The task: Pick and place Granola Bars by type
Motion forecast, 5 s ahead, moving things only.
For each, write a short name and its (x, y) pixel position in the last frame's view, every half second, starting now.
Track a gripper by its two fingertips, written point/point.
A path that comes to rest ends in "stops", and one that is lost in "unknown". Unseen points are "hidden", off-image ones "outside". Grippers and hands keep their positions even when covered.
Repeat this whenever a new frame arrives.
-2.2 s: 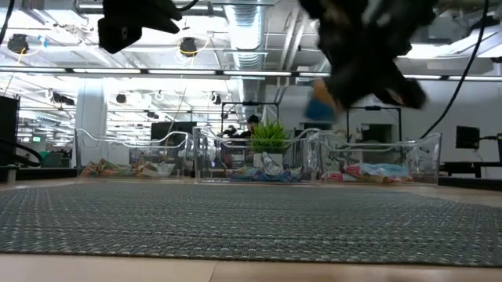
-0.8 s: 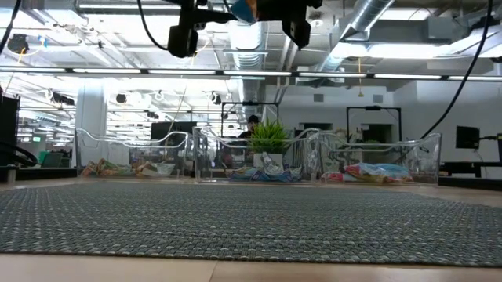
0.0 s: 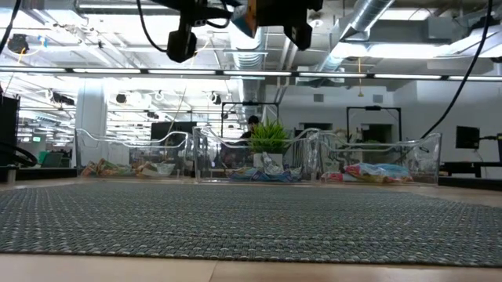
wrapped granola bar: (246, 17) (204, 84) (149, 94) (133, 102) (135, 163) (134, 166) stops
robot's left gripper: (250, 13)/(250, 12) (213, 74)/(213, 73) (154, 84)/(154, 84) (137, 89)/(141, 89) (134, 92)/(146, 90) (148, 96)/(159, 90) (192, 52)/(199, 43) (210, 29)/(212, 16) (206, 24)/(207, 8) (205, 28)/(206, 12) (205, 32)/(206, 15)
robot's right gripper: (247, 18)/(248, 23) (286, 40)/(292, 46) (303, 35)/(307, 37) (290, 24)/(294, 27) (289, 22)/(293, 26) (307, 1)/(308, 9) outside/(326, 4) (340, 14)/(336, 25) (370, 12)/(364, 26) (394, 18)/(386, 32) (398, 45)/(390, 56)

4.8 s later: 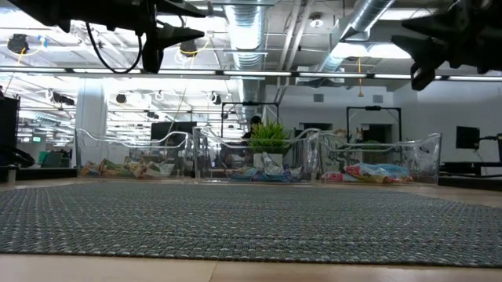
robot's left gripper: (205, 32)/(206, 15) (205, 32)/(206, 15) (202, 48)/(204, 32) (175, 58)/(168, 41) (143, 73)/(132, 58) (121, 65)/(106, 51) (118, 58)/(105, 49) (123, 60)/(110, 50) (125, 63)/(113, 54) stops
robot's right gripper: (400, 24)/(391, 37) (399, 70)/(392, 78) stops

